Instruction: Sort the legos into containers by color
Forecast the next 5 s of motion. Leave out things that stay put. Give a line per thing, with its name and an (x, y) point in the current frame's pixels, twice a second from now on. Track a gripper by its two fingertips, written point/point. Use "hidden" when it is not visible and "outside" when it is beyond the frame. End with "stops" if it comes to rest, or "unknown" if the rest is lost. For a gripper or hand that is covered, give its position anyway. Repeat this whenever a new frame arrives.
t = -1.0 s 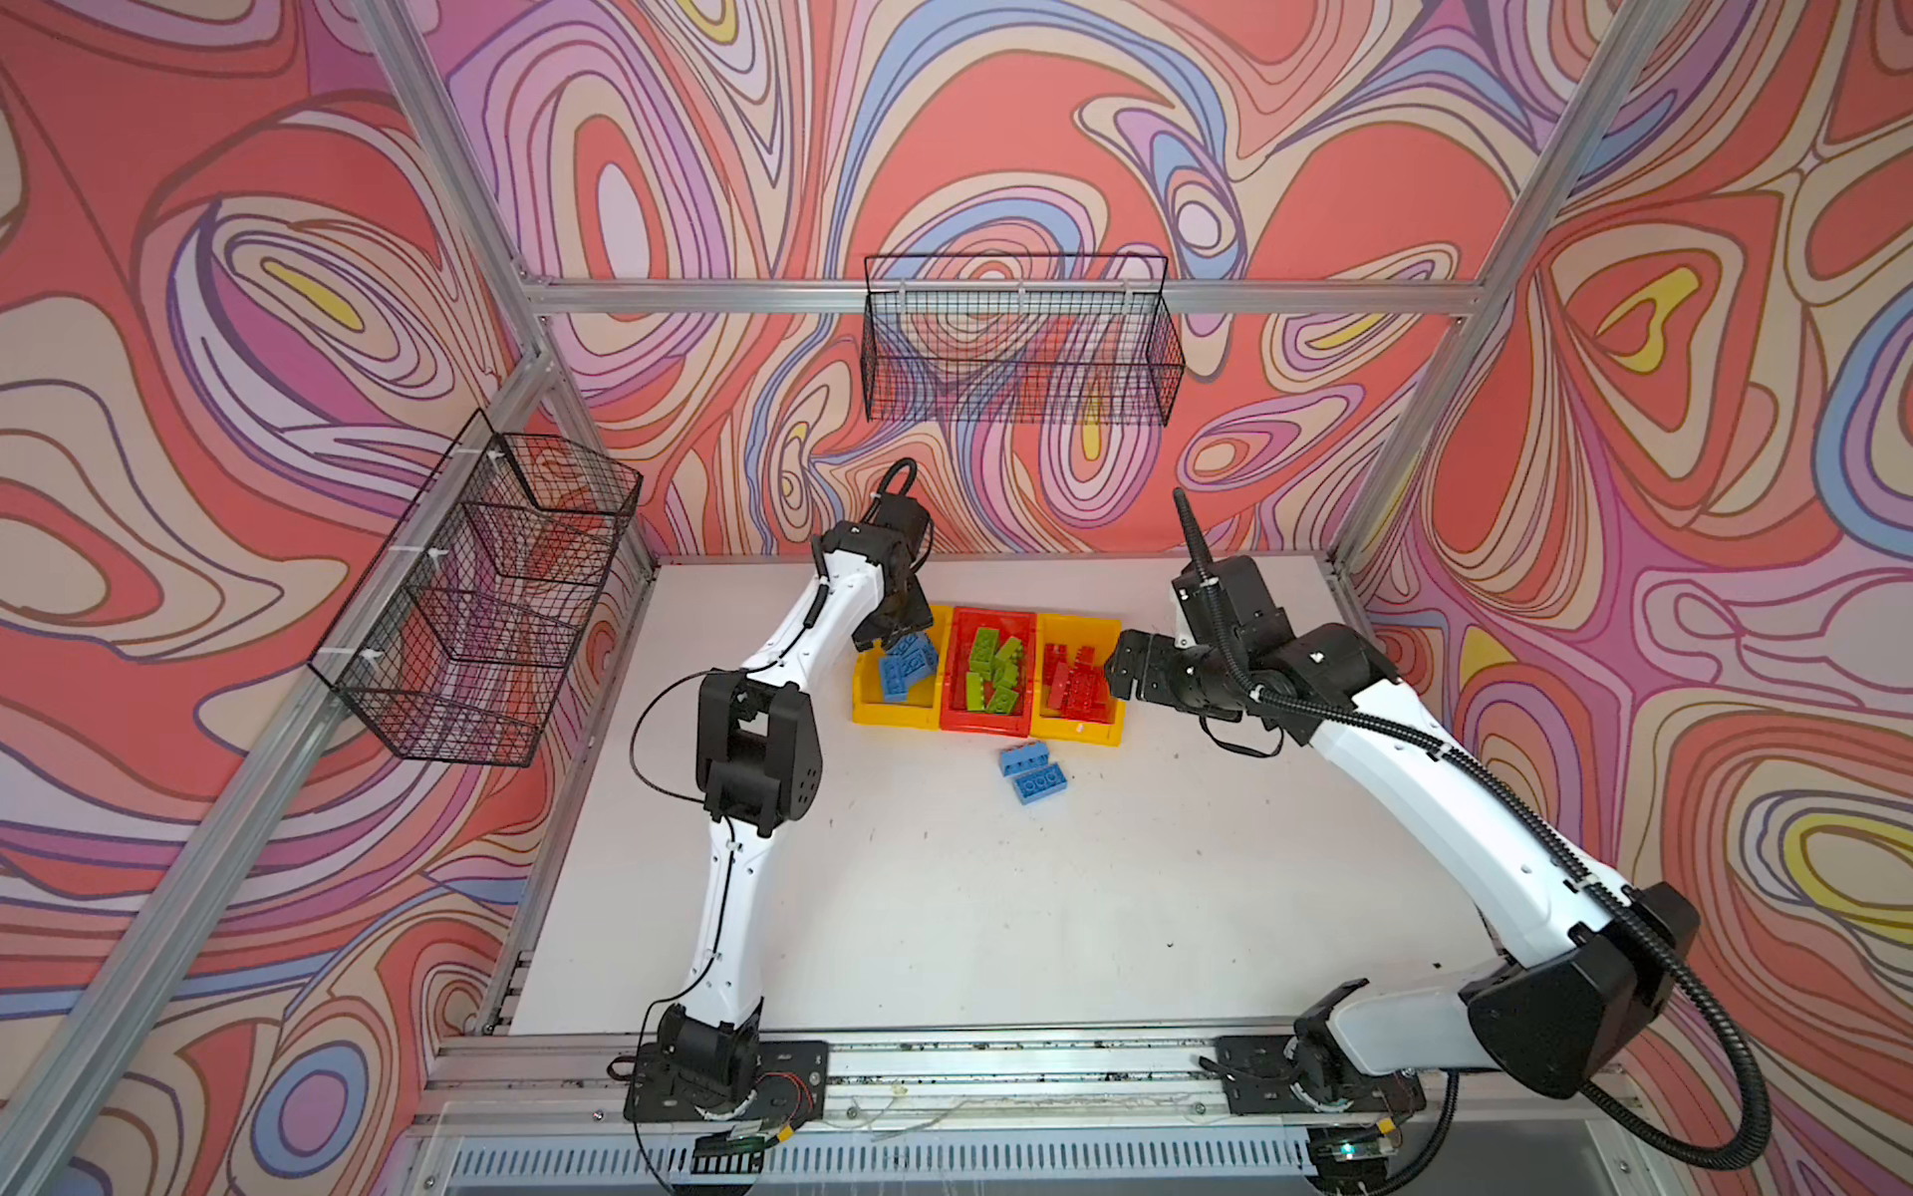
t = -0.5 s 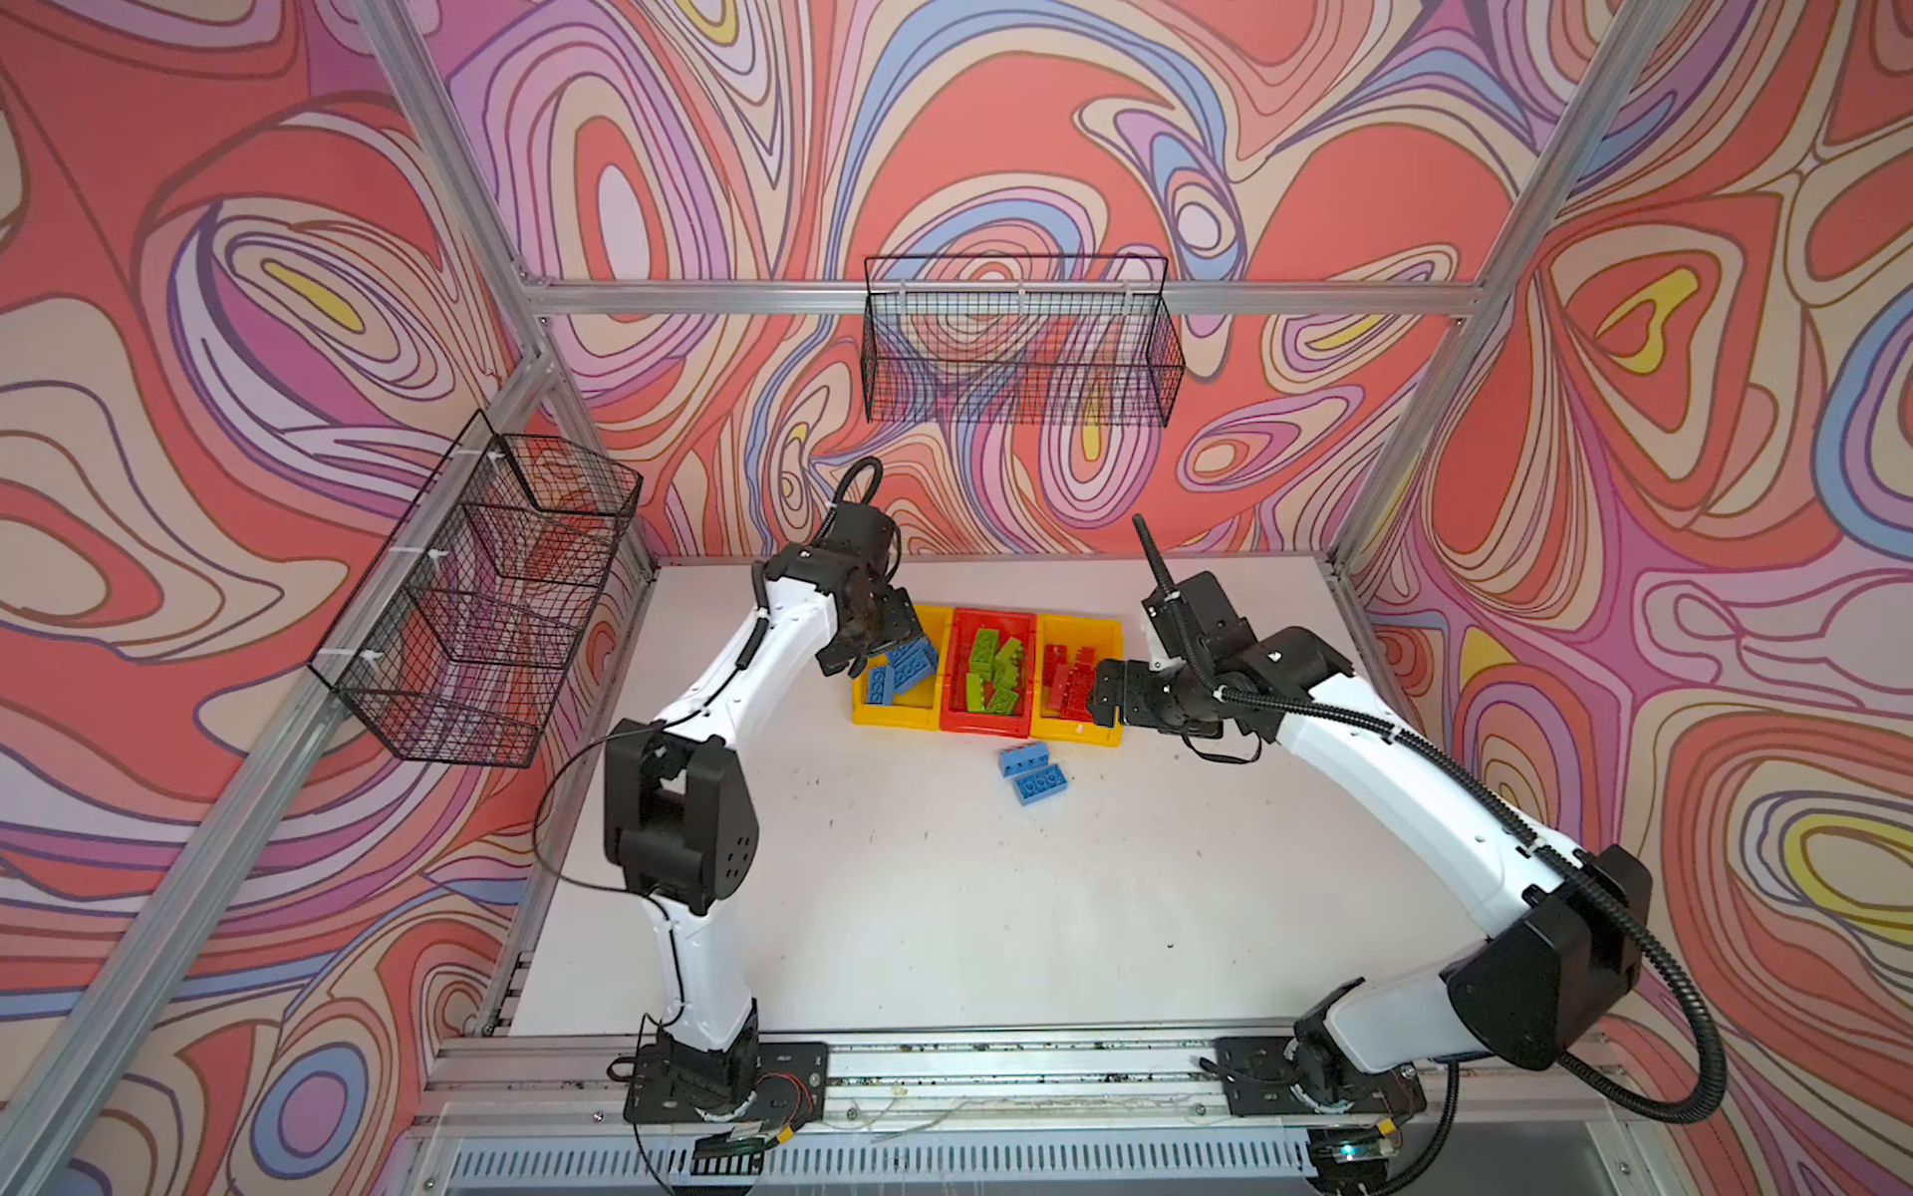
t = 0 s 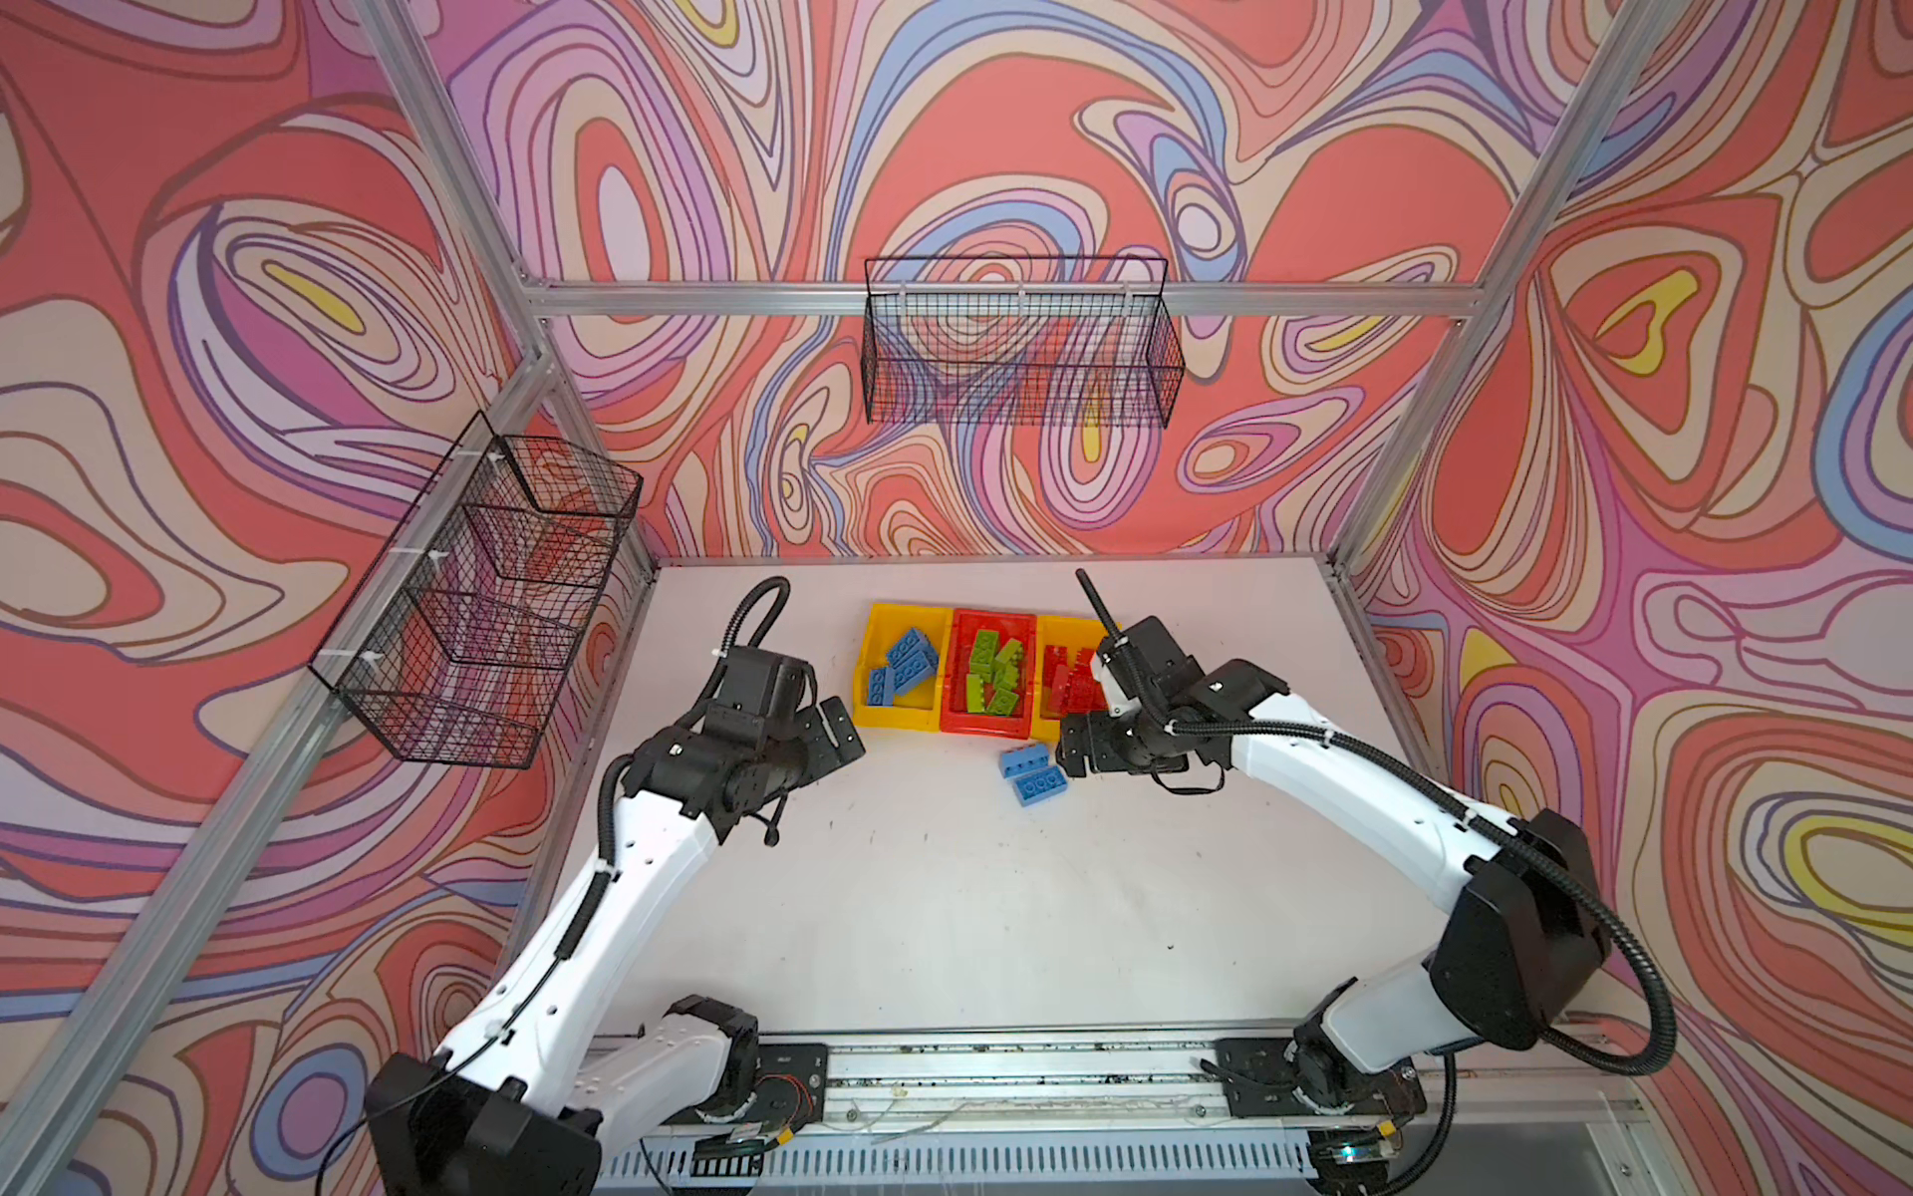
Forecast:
blue lego brick: (1022, 759) hidden hidden hidden hidden (1001, 747) (906, 649) (903, 670) (906, 691) stops
robot's left gripper: (778, 769)/(851, 731) (782, 814)/(856, 780) (774, 830)/(851, 802) (769, 823)/(848, 800) (764, 828)/(842, 805) (760, 828)/(839, 802) (753, 826)/(832, 799) (748, 799)/(831, 775) (753, 796)/(834, 772) (774, 829)/(850, 801) (791, 845)/(862, 812)
robot's right gripper: (1058, 756)/(1127, 754) (1002, 786)/(1068, 781) (981, 761)/(1045, 753) (991, 763)/(1053, 754) (998, 765)/(1039, 756) (978, 750)/(1019, 743) (885, 627)/(925, 625) (881, 646)/(918, 645) (886, 630)/(941, 630) (967, 713)/(1031, 708) (1012, 789)/(1076, 779)

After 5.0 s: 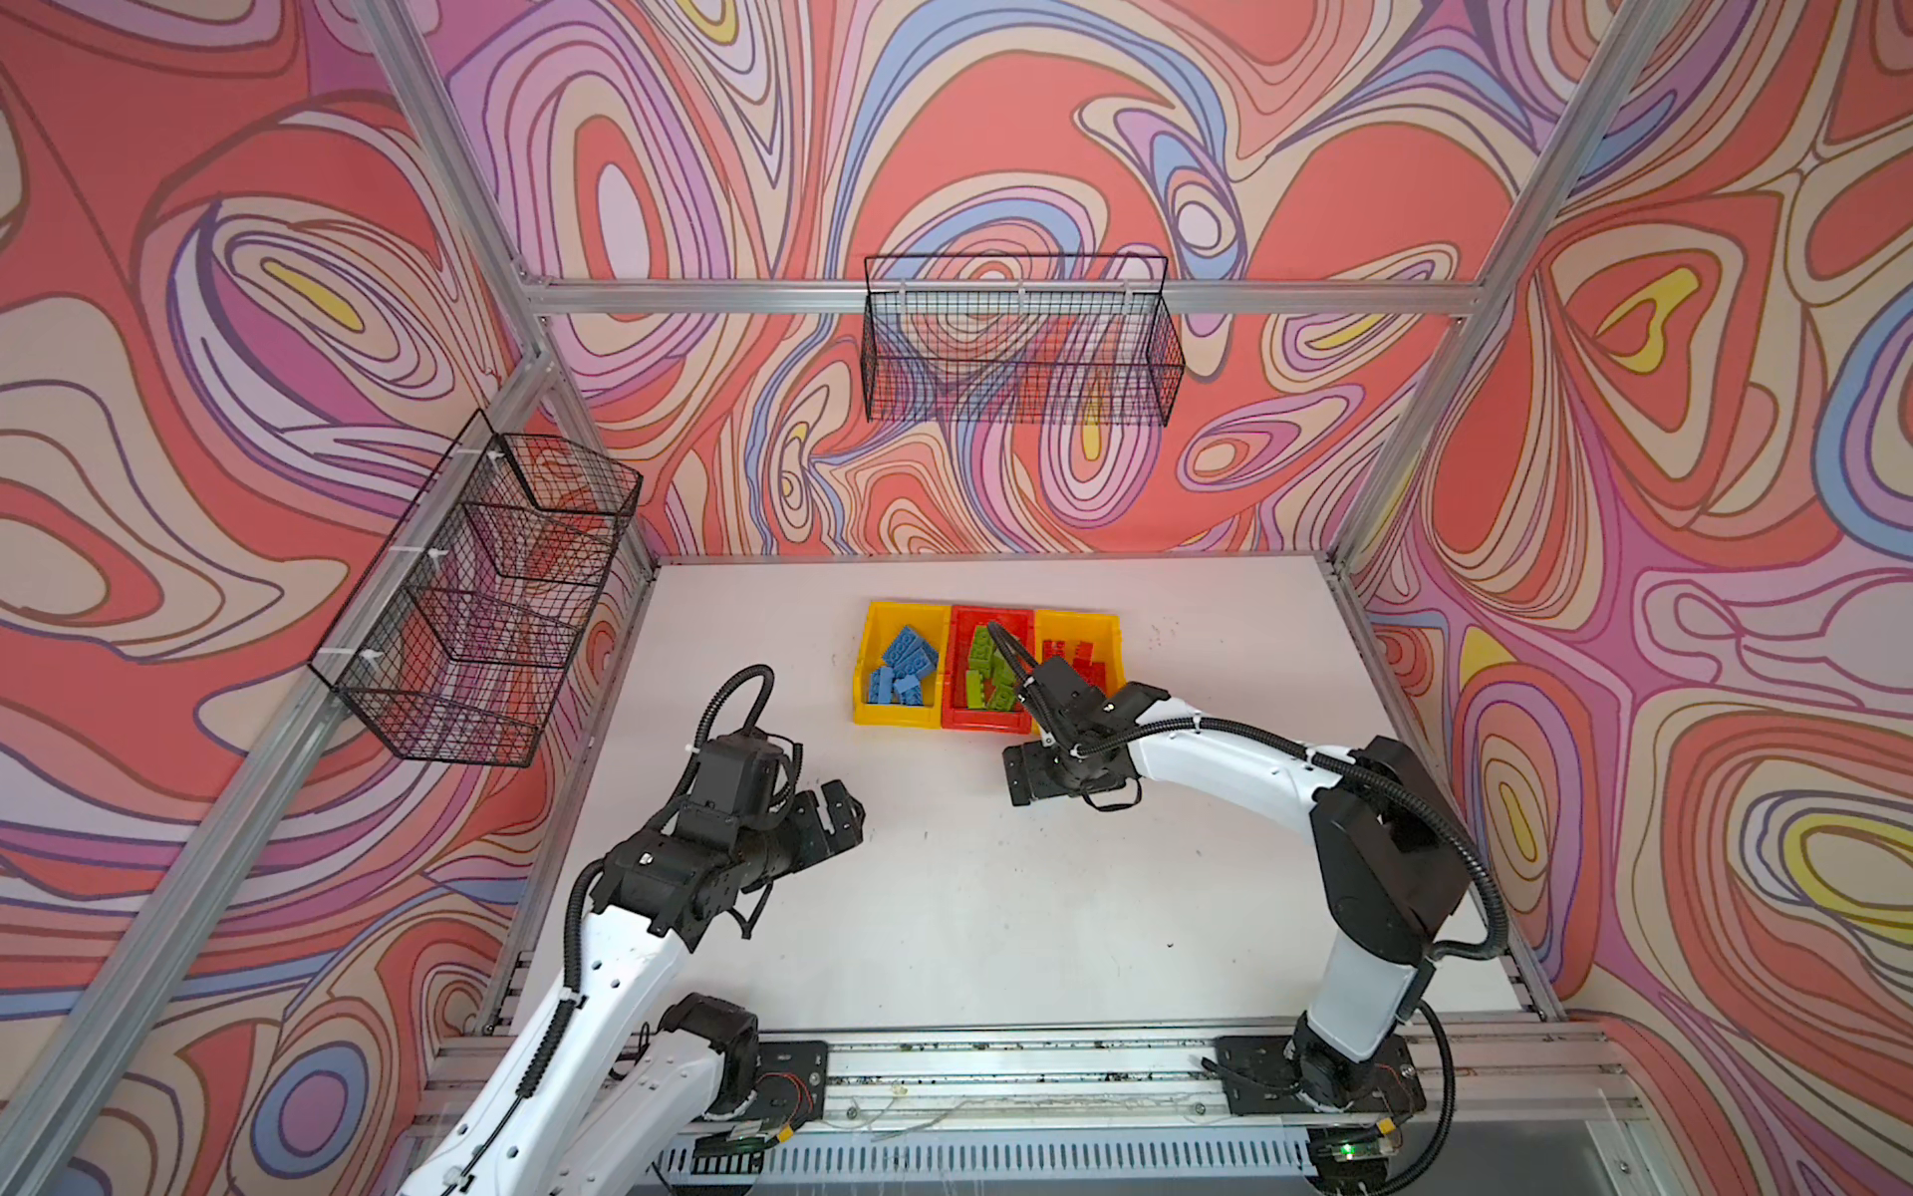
robot's left gripper: (791, 845)/(862, 812) (788, 844)/(858, 812) (778, 841)/(851, 811) (769, 800)/(847, 775) (747, 796)/(830, 773) (722, 778)/(807, 752) (697, 744)/(783, 726) (681, 756)/(760, 739) (719, 749)/(790, 739) (732, 725)/(803, 720) (732, 725)/(803, 720)
robot's right gripper: (1012, 789)/(1076, 779) (1003, 794)/(1056, 782) (969, 715)/(1010, 709) (889, 648)/(926, 640) (860, 635)/(915, 620) (906, 620)/(967, 602) (1133, 685)/(1212, 681) (1205, 697)/(1281, 707) (1181, 699)/(1251, 700) (1213, 694)/(1280, 702) (1210, 694)/(1277, 701)

